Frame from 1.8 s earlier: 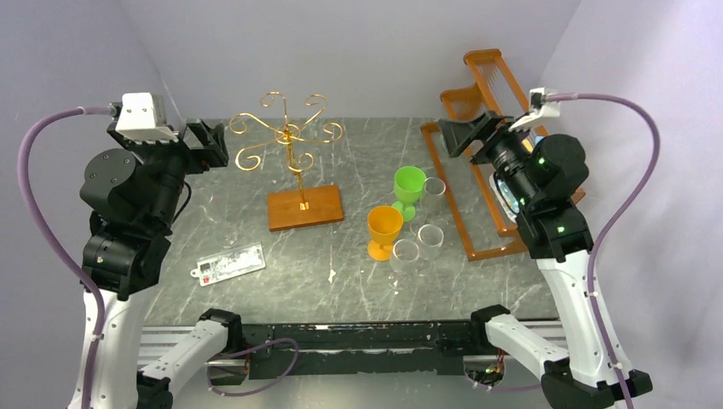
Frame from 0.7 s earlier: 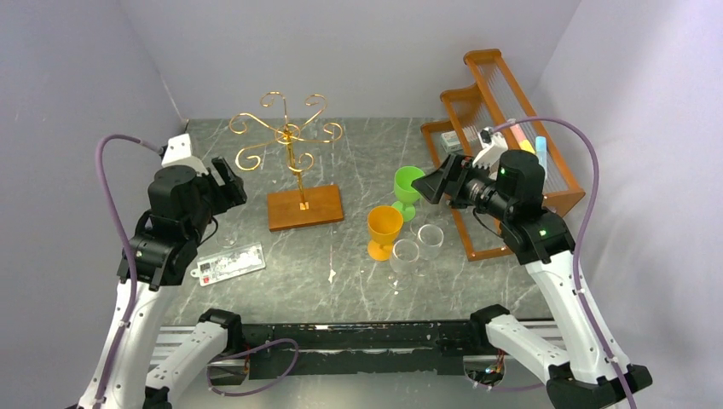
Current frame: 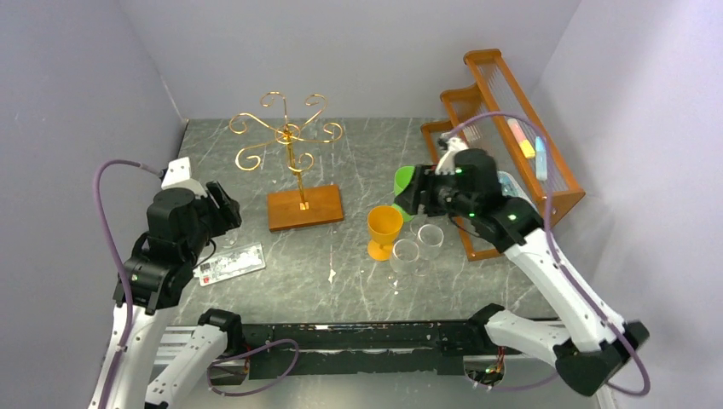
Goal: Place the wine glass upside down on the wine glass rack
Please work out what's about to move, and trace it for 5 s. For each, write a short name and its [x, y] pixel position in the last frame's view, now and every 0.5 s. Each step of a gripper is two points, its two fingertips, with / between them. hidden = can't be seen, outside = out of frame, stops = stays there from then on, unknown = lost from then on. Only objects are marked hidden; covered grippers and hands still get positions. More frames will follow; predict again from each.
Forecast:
orange wine glass: [384, 230] [384, 230] [381, 228] [359, 213] [328, 219] [299, 224] [290, 228] [281, 230] [271, 233] [260, 235] [260, 228]
robot's left gripper: [214, 210]/[237, 204] [220, 211]/[243, 205] [220, 209]/[244, 201] [208, 220]/[236, 205] [256, 247]/[264, 224] [272, 240]/[272, 218] [272, 243]/[268, 222] [268, 232]/[266, 225] [266, 221]/[265, 219] [238, 212]/[238, 211] [259, 205]/[260, 206]
robot's right gripper: [396, 200]/[416, 199] [363, 233]/[380, 228] [367, 226]/[367, 226] [353, 211]/[353, 211] [328, 225]/[328, 225] [296, 235]/[296, 235] [285, 240]/[285, 240] [279, 247]/[279, 247] [283, 259]/[287, 253] [312, 263]/[327, 241] [296, 226]/[306, 210]

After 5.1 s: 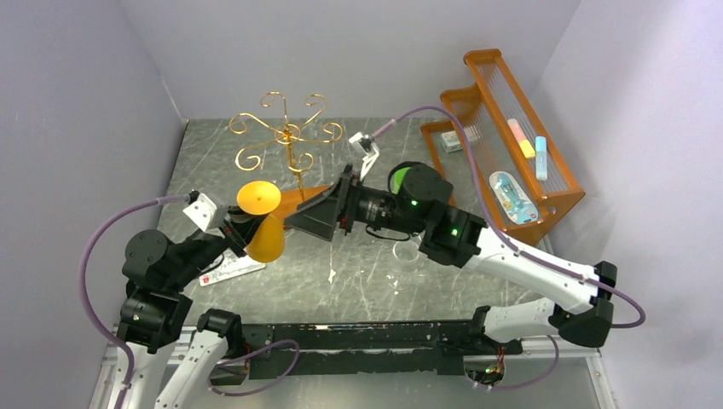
orange wine glass: [263, 225] [271, 223] [275, 227] [289, 228] [339, 198] [363, 132] [342, 85] [311, 98] [307, 110] [317, 115] [329, 109]
robot's left gripper: [267, 207]/[268, 208] [277, 210]/[278, 211] [282, 216]/[283, 218] [279, 218]/[288, 233] [271, 215]/[289, 245] [237, 190]/[264, 208] [209, 175]/[237, 177] [211, 179]/[238, 180] [209, 185]/[236, 184] stops
robot's right gripper: [285, 220]/[297, 209] [272, 216]/[283, 215] [281, 201]/[284, 203] [286, 216]/[286, 216] [344, 183]/[344, 183] [360, 114]/[360, 114] [335, 73]/[335, 73] [302, 91]/[302, 91] [297, 101]/[297, 101] [307, 101]/[307, 101] [319, 90]/[319, 90]

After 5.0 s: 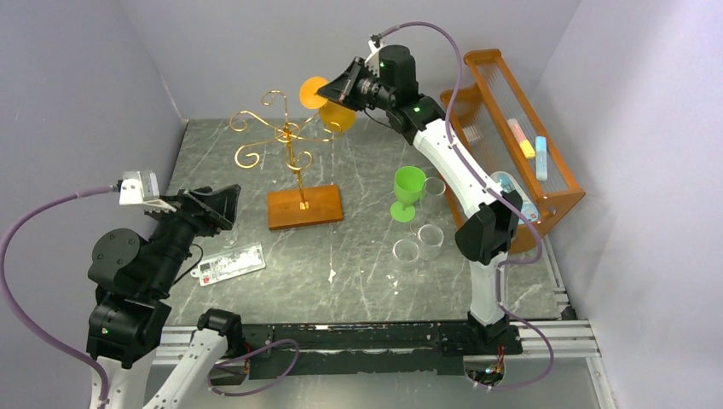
orange wine glass: [330, 108] [331, 113] [332, 118] [329, 121] [318, 126] stops
green wine glass: [408, 190] [408, 190] [408, 190] [408, 190] [408, 190] [408, 190] [408, 190] [408, 190] [408, 190] [398, 176] [412, 147]
robot's left gripper: [211, 188]/[237, 185] [213, 190]/[239, 187] [214, 190]/[239, 187] [210, 188]/[237, 186] [212, 192]/[239, 189] [212, 194]/[241, 192] [220, 201]/[253, 198] [225, 204]/[256, 200] [226, 204]/[256, 200] [226, 204]/[256, 199] [218, 186]/[248, 187]
robot's right gripper: [320, 91]/[320, 91] [318, 90]/[319, 90] [313, 92]/[316, 94] [309, 81]/[325, 85] [313, 87]/[331, 90] [332, 90]/[358, 91] [393, 146]/[417, 146] [383, 177]/[401, 174] [384, 182]/[394, 180] [379, 173]/[379, 173] [409, 143]/[409, 143]

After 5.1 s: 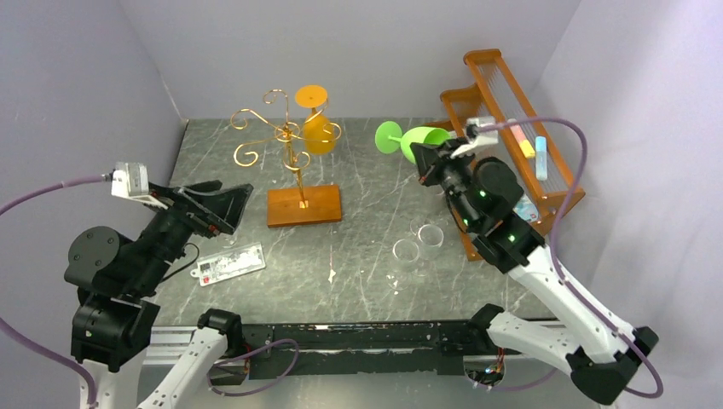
green wine glass: [416, 142] [393, 132] [322, 137] [281, 155] [273, 159] [265, 168] [260, 175] [267, 195] [279, 223] [285, 239] [290, 242]
robot's left gripper: [221, 182]/[250, 185] [257, 158]/[267, 159] [267, 149]/[265, 139] [248, 156]/[238, 143] [240, 148]/[232, 140] [226, 144]/[222, 142] [227, 139]/[227, 139] [264, 170]/[265, 171] [293, 220]/[294, 221] [297, 234]/[297, 236] [293, 231]/[295, 259]
robot's right gripper: [414, 143]/[414, 143] [407, 140]/[407, 140] [337, 149]/[337, 149] [290, 175]/[290, 175] [283, 186]/[283, 186] [263, 203]/[263, 203] [263, 224]/[284, 194] [317, 227]/[335, 201] [296, 226]/[314, 222] [297, 229]/[307, 232] [298, 231]/[298, 231]

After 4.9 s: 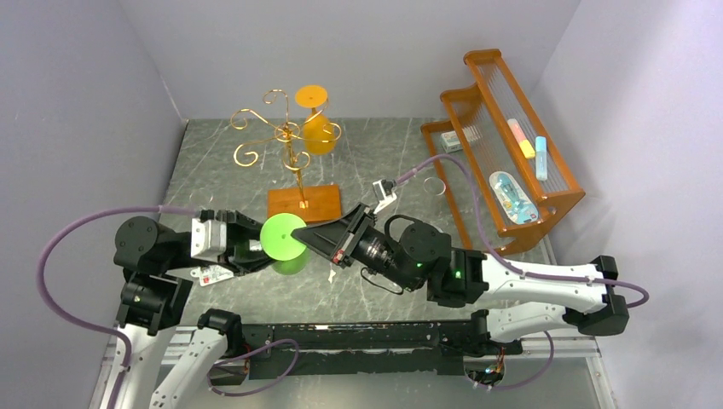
green wine glass: [286, 244] [308, 231] [313, 227] [295, 235] [275, 219] [229, 190] [212, 144] [226, 104] [244, 98] [250, 101] [256, 106]
robot's left gripper: [295, 235]/[296, 252] [281, 216]/[294, 255] [272, 212]/[281, 226] [286, 229]/[290, 231] [285, 234]/[285, 234] [235, 204]/[235, 203] [231, 142]/[231, 142] [248, 86]/[249, 86] [269, 77]/[269, 77] [260, 84]/[260, 84] [267, 93]/[267, 93]
robot's right gripper: [295, 232]/[295, 232] [320, 218]/[320, 218] [325, 221]/[325, 221] [298, 234]/[298, 234] [290, 220]/[298, 220] [312, 202]/[323, 204] [332, 201]/[343, 203] [338, 208]/[352, 210] [340, 211]/[353, 213] [340, 213]/[352, 215] [347, 213]/[358, 216]

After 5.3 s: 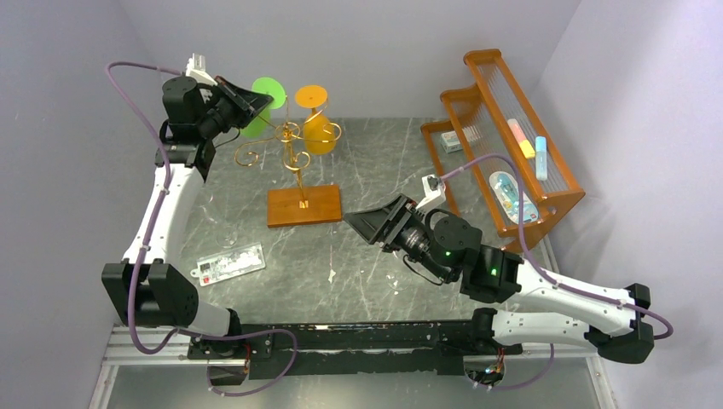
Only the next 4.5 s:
green wine glass: [259, 108] [265, 110] [272, 110] [275, 107] [273, 102] [264, 104] [260, 110] [262, 121] [271, 124] [272, 123]
robot's left gripper: [271, 97]/[271, 97] [276, 100]/[276, 100] [282, 98]/[282, 98] [285, 90]/[285, 90] [285, 88]/[285, 88] [276, 87]/[276, 87] [271, 92]/[272, 90] [268, 95]/[273, 88] [268, 108]/[276, 94] [255, 128]/[270, 120]
robot's right gripper: [347, 215]/[358, 218] [351, 214]/[362, 218] [358, 213]/[368, 217] [371, 210]/[379, 214] [374, 209]/[382, 213] [374, 210]/[382, 214] [374, 210]/[382, 214] [371, 211]/[380, 215] [366, 215]/[377, 219] [371, 209]/[393, 208]

